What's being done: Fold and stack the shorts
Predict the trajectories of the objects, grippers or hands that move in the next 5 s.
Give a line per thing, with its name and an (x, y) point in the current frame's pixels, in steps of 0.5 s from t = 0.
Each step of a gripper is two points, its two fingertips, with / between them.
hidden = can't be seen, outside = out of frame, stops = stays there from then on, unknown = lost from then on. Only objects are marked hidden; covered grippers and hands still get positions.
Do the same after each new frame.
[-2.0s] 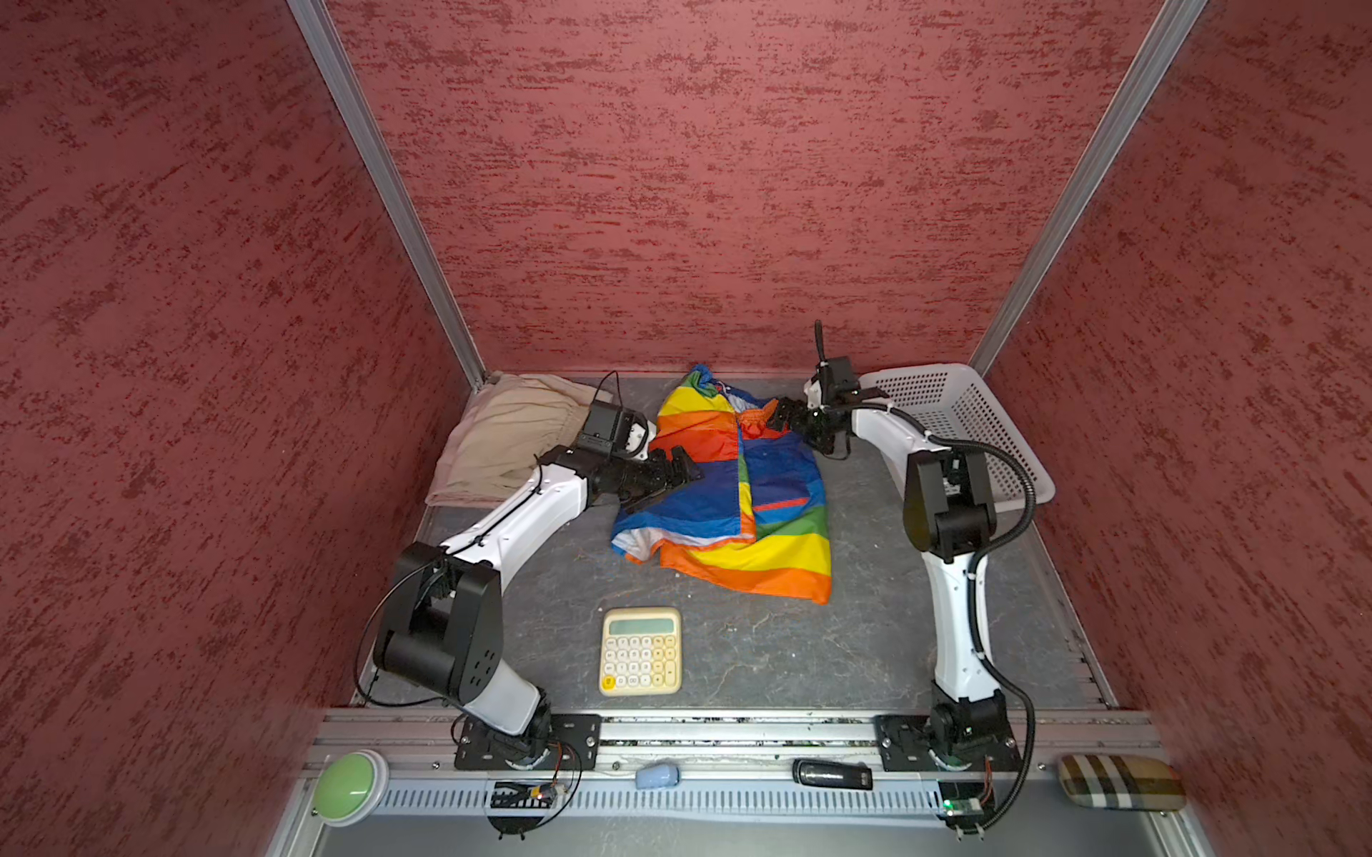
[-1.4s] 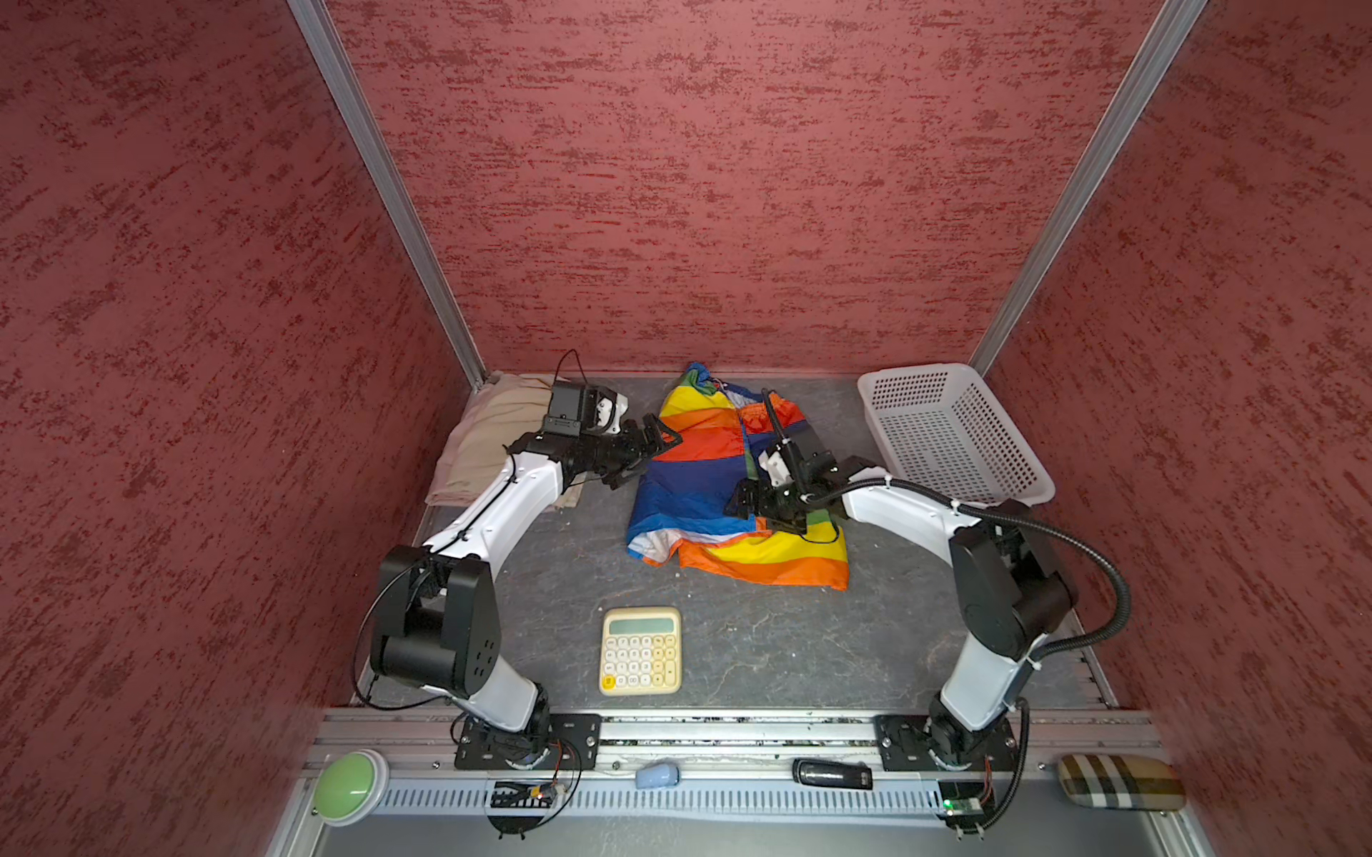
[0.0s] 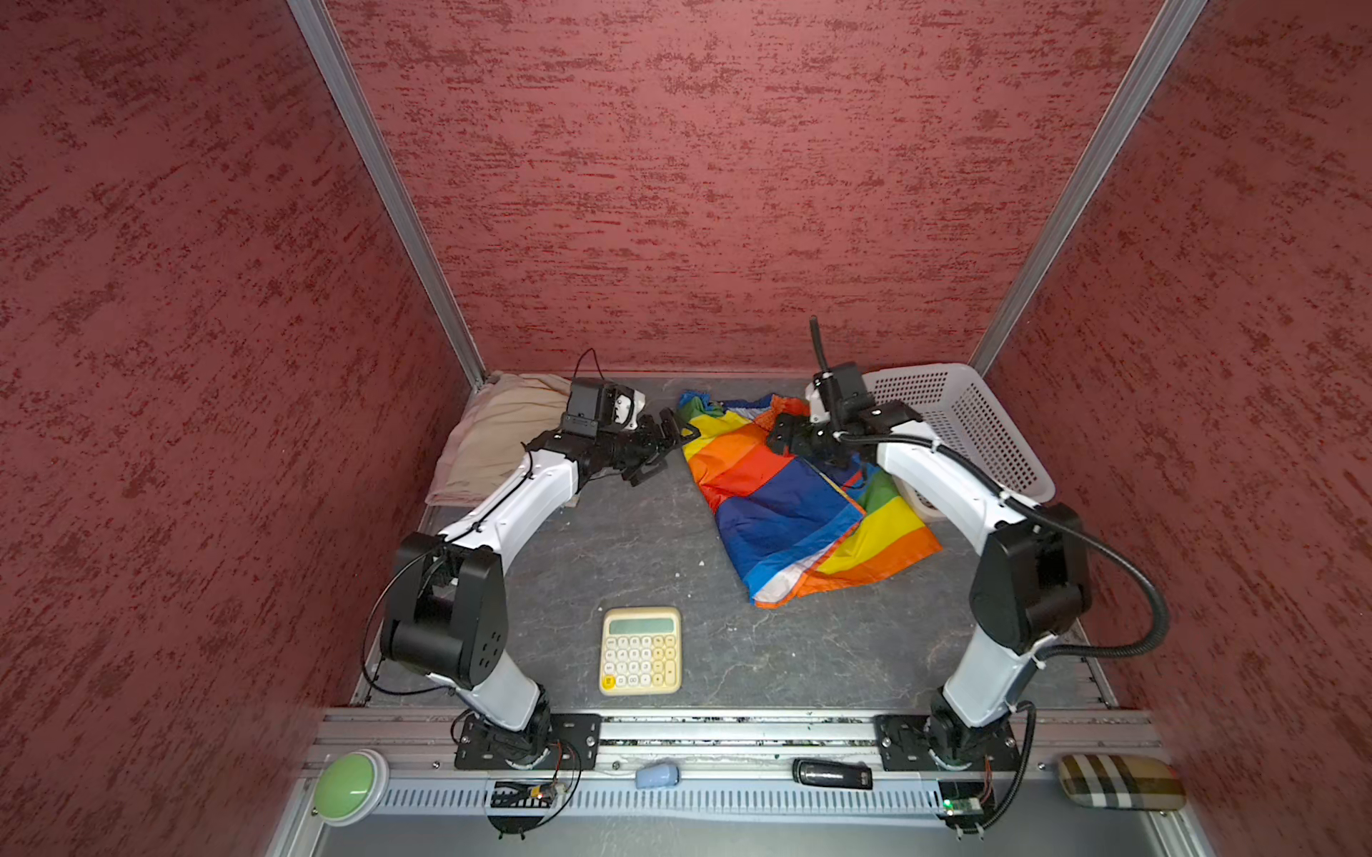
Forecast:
rainbow striped shorts: (800, 501) (799, 512) (814, 532) (805, 531) (775, 518) stops
white plastic basket: (954, 437) (954, 437) (954, 437) (943, 428) (919, 408) (910, 401) (911, 402) (933, 410) (961, 420) stops
robot's left gripper: (666, 463)/(697, 433) (655, 450)/(681, 417) (693, 444)/(731, 423) (676, 490)/(722, 488) (655, 527)/(692, 502) (649, 474)/(687, 450) (622, 472)/(664, 450) (695, 528)/(735, 507) (760, 562)/(795, 531) (693, 402)/(728, 378) (682, 448)/(725, 447)
robot's right gripper: (766, 442)/(811, 454) (711, 538)/(748, 552) (791, 524)/(841, 537) (867, 527)/(913, 555) (839, 503)/(843, 505) (792, 497)/(811, 502) (830, 413)/(880, 421) (866, 440)/(872, 439) (870, 432)/(920, 435) (782, 466)/(827, 476) (748, 521)/(791, 530)

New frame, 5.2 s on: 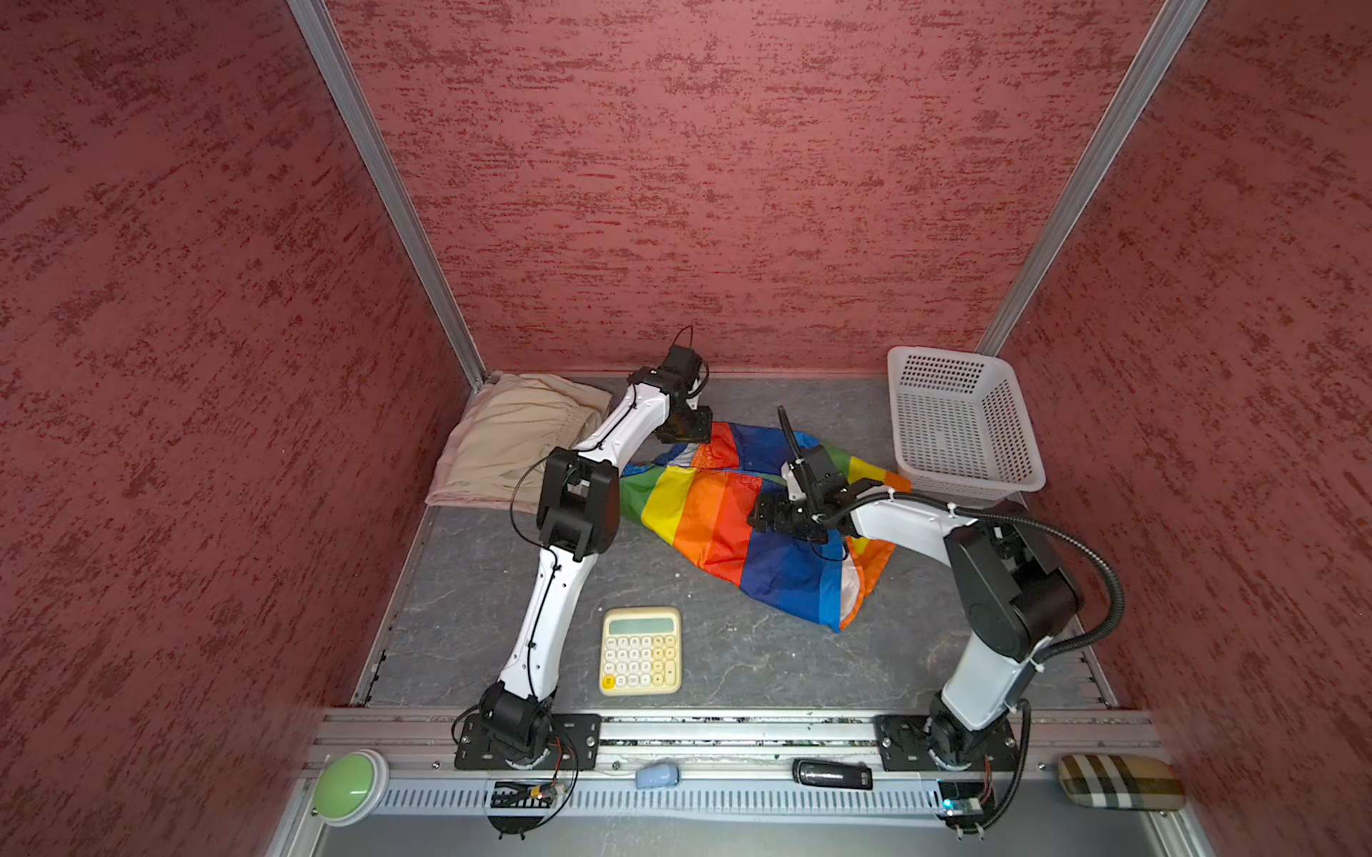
rainbow striped shorts: (772, 516) (772, 523) (770, 523) (771, 523) (771, 524) (767, 529) (768, 542) (771, 550) (772, 553) (772, 553) (762, 545)
robot's left gripper: (684, 438)/(709, 438) (675, 452)/(700, 446) (671, 461)/(700, 450) (691, 462)/(721, 451) (699, 460)/(714, 455) (693, 447)/(694, 447) (641, 451)/(644, 449) (643, 423)/(666, 386) (699, 453)/(712, 408) (674, 472)/(687, 440) (673, 486)/(678, 470)
robot's right gripper: (748, 523)/(790, 531) (753, 534)/(795, 540) (753, 535)/(795, 540) (753, 535)/(795, 540) (754, 536)/(795, 541) (757, 541)/(798, 546) (766, 549)/(810, 552) (777, 542)/(824, 545) (777, 547)/(823, 550) stops

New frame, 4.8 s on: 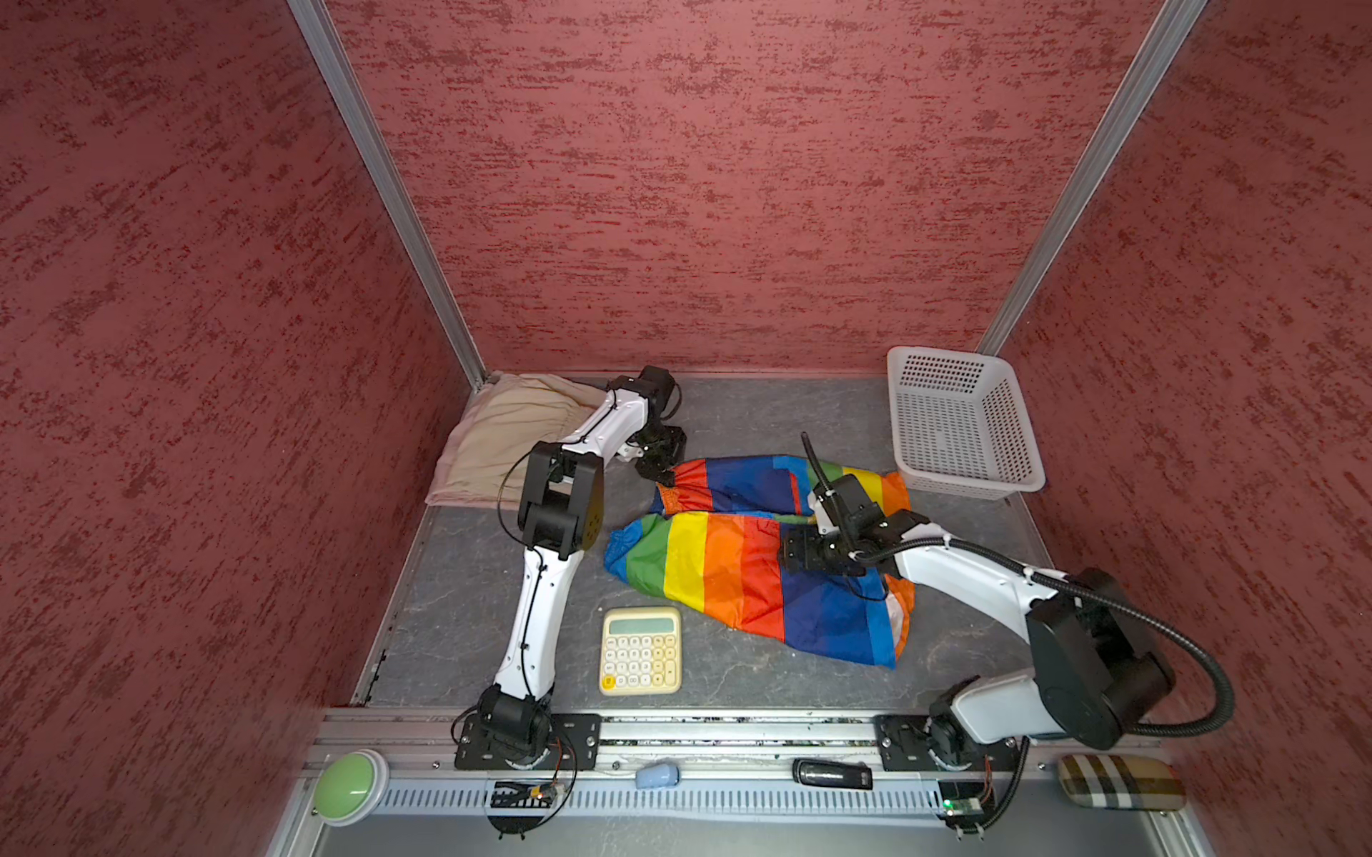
rainbow striped shorts: (772, 553) (744, 529) (723, 513) (714, 510) (708, 500) (702, 487) (709, 451) (703, 456) stops
robot's left gripper: (671, 486)/(680, 463) (668, 477)/(668, 476) (647, 423)/(649, 422) (625, 423)/(626, 422) (634, 407)/(636, 406) (646, 398)/(648, 398) (622, 394)/(623, 393) (619, 459)/(620, 457) (602, 479)/(602, 478) (602, 479)/(603, 477) (601, 459)/(601, 457)
robot's right gripper: (778, 557)/(825, 560) (787, 544)/(834, 549) (803, 434)/(843, 458) (791, 424)/(821, 457) (750, 408)/(766, 448) (728, 391)/(733, 416) (756, 366)/(756, 366) (767, 482)/(770, 485) (801, 447)/(830, 479) (801, 477)/(830, 511) (802, 442)/(802, 442)

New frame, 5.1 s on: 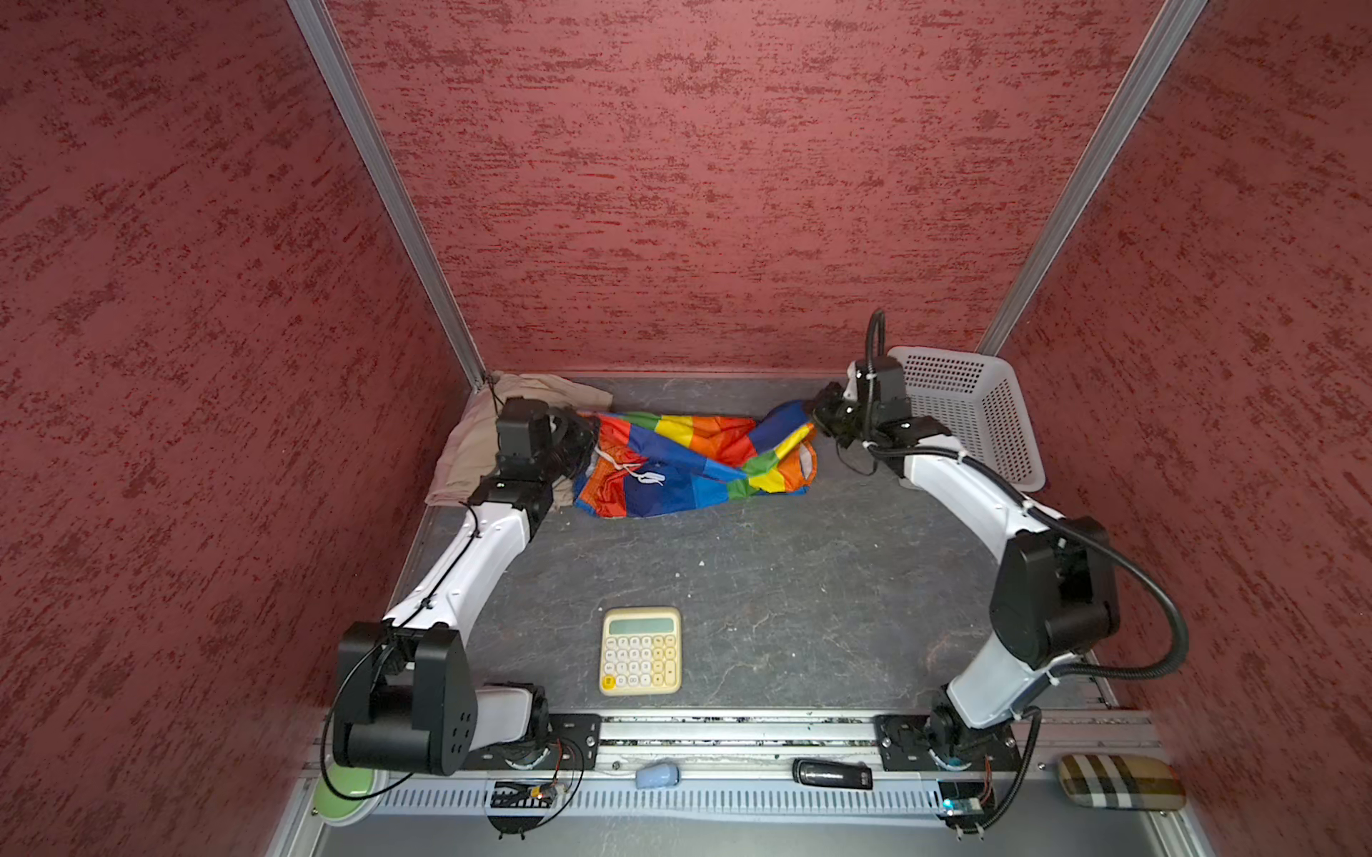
rainbow striped shorts: (692, 458) (755, 328) (729, 418) (735, 462) (739, 493) (734, 476) (730, 458) (727, 475) (732, 480) stops
robot's left gripper: (596, 421)/(596, 419) (550, 267)/(551, 266) (576, 287)/(577, 286) (639, 410)/(640, 409) (617, 415)/(617, 413) (615, 512)/(616, 511) (613, 403)/(614, 401) (621, 515)/(622, 514) (603, 502)/(642, 477) (551, 463)/(597, 442) (610, 483)/(649, 462)
robot's right gripper: (806, 404)/(807, 404) (1004, 209)/(1004, 209) (923, 222)/(924, 222) (854, 344)/(855, 344) (832, 447)/(833, 447) (811, 565)/(812, 565) (824, 398)/(824, 398) (830, 525)/(831, 525) (818, 498)/(858, 516) (818, 452)/(860, 467) (820, 469)/(861, 485)

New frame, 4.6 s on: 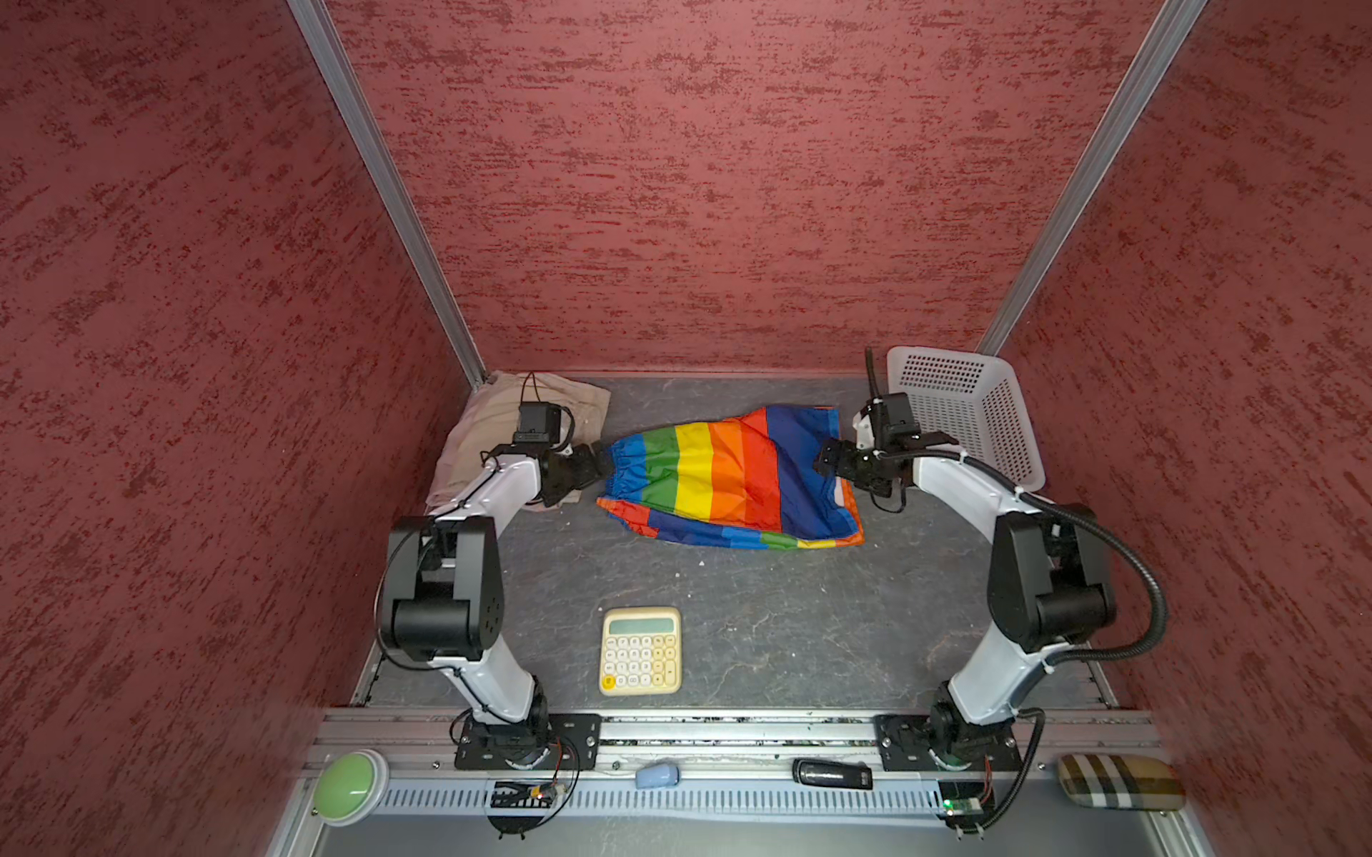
robot's left gripper: (571, 486)/(613, 464) (613, 492)/(652, 472) (629, 497)/(646, 491) (629, 488)/(632, 488) (605, 449)/(608, 449) (692, 462)/(695, 463) (734, 483)/(736, 482) (740, 425)/(759, 387) (649, 432)/(661, 392) (650, 454)/(661, 414) (655, 460)/(666, 421)
robot's right gripper: (814, 464)/(856, 479) (822, 471)/(862, 487) (813, 473)/(852, 488) (797, 476)/(835, 491) (757, 494)/(795, 507) (745, 493)/(782, 507) (741, 497)/(777, 510) (762, 496)/(802, 508) (717, 474)/(764, 481) (736, 500)/(760, 502) (747, 493)/(748, 493)

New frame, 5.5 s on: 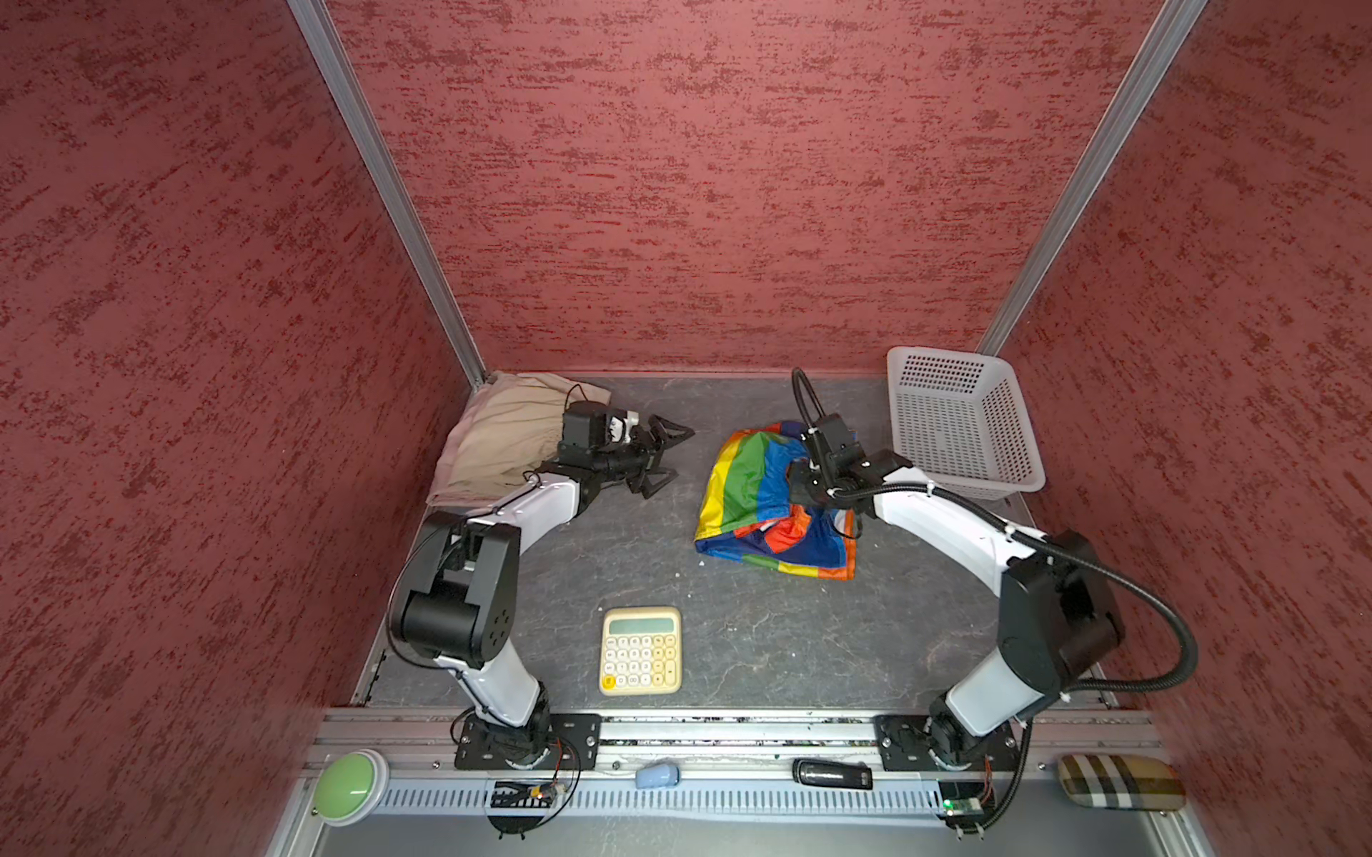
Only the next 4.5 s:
rainbow striped shorts: (778, 503) (791, 503) (819, 497) (825, 495) (830, 495) (773, 486) (685, 458) (605, 426) (548, 409) (528, 426)
robot's left gripper: (677, 472)/(693, 434) (734, 491)/(754, 457) (772, 516)/(795, 484) (737, 462)/(769, 439) (755, 510)/(787, 504) (731, 505)/(732, 505) (633, 429)/(634, 429) (565, 389)/(567, 389) (503, 368)/(504, 367) (459, 419)/(460, 418)
robot's right gripper: (802, 487)/(803, 488) (825, 511)/(826, 512) (833, 493)/(870, 502) (837, 473)/(888, 487) (844, 472)/(893, 489) (840, 467)/(887, 485) (792, 469)/(837, 483) (770, 460)/(814, 472) (754, 446)/(797, 457) (756, 463)/(800, 472)

